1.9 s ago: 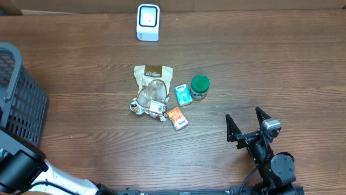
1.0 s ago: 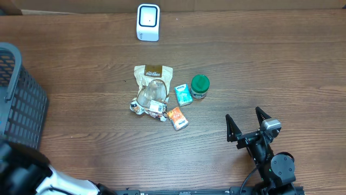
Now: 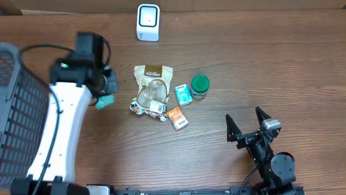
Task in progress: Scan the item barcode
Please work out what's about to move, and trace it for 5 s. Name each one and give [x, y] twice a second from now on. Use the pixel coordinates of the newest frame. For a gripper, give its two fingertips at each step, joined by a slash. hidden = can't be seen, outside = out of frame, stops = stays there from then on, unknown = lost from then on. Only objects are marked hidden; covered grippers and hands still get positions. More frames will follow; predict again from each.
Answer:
light teal wipes packet: [103, 88] [112, 110] [117, 111] stops
robot's left gripper: [105, 88]/[105, 88] [114, 107]/[117, 106] [111, 106]/[127, 101] [104, 94]/[127, 88] [52, 77]/[82, 66] [36, 69]/[67, 62] [28, 71]/[61, 63] stops

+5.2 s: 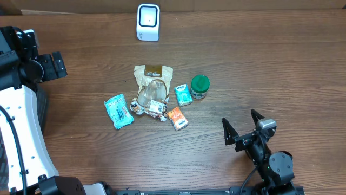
green-lidded jar: [200, 87] [200, 87] [200, 87] [200, 87] [200, 87] [200, 86] [197, 84] [186, 79] [176, 68] [172, 54] [166, 37]
robot's right gripper: [224, 120]/[250, 111] [227, 106]/[256, 97] [214, 69]/[243, 64] [192, 77]/[215, 69] [191, 88]/[212, 78] [192, 87]/[209, 80] [194, 89]/[206, 84] [176, 80]/[186, 73] [188, 67]/[190, 62] [181, 59]/[187, 52] [153, 22]/[164, 10]

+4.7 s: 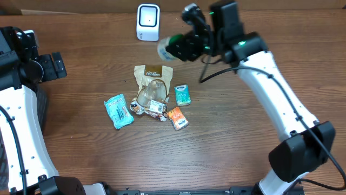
green-lidded jar: [171, 48] [162, 30] [154, 12] [157, 12] [152, 17] [149, 9] [148, 2] [150, 4] [153, 5] [168, 10] [202, 45]
robot's right gripper: [168, 47]/[179, 38] [152, 19]/[161, 6] [152, 25]/[157, 13] [154, 24]/[158, 12] [151, 30]/[153, 17] [150, 27]/[154, 14] [144, 12]/outside [149, 17]/[154, 4] [151, 17]/[155, 4] [153, 15]/[162, 0] [196, 52]/[208, 39]

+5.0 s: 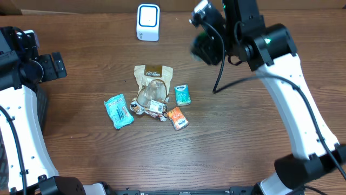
green-lidded jar: [202, 45] [235, 83] [241, 84] [246, 84] stops
teal Kleenex tissue pack: [183, 95] [183, 95] [183, 95] [183, 95] hidden hidden hidden hidden hidden [197, 70] [201, 88]
robot's right gripper: [196, 52]/[208, 39] [229, 81]/[241, 77] [236, 80]/[258, 76] [232, 52]/[257, 52] [190, 74]/[205, 72] [173, 92]/[180, 91] [176, 104]/[185, 104] [193, 75]/[203, 77] [189, 66]/[198, 68] [187, 58]/[195, 59] [186, 86]/[195, 85]

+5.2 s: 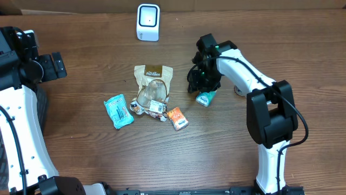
teal Kleenex tissue pack: [207, 96] [207, 96] [201, 95] [196, 96] [195, 96] [195, 97] [194, 99] [188, 89] [177, 65] [180, 54] [181, 53]
robot's right gripper: [191, 92]/[201, 91] [217, 91]/[225, 92] [207, 88]/[213, 89] [201, 84]/[210, 83] [200, 92]/[208, 87] [200, 98]/[205, 95] [199, 104]/[203, 103] [195, 103]/[195, 103] [184, 65]/[184, 65] [185, 61]/[185, 61] [186, 55]/[186, 55]

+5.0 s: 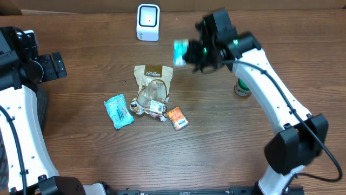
green-lidded jar: [246, 84] [246, 84] [246, 84] [246, 84] [246, 84] [246, 84] [246, 84] [255, 84] [267, 83] stops
teal Kleenex tissue pack: [181, 53] hidden [155, 3] [151, 9] [156, 10] [184, 39] [218, 75] [232, 90] stops
robot's right gripper: [186, 55]/[186, 55] [171, 0]/[171, 0] [159, 10]/[159, 10] [156, 16]/[156, 16] [164, 18]/[164, 18] [213, 57]/[213, 57] [224, 89]/[224, 89] [246, 92]/[246, 92] [224, 79]/[249, 82] [208, 78]/[233, 82] [183, 98]/[199, 97]

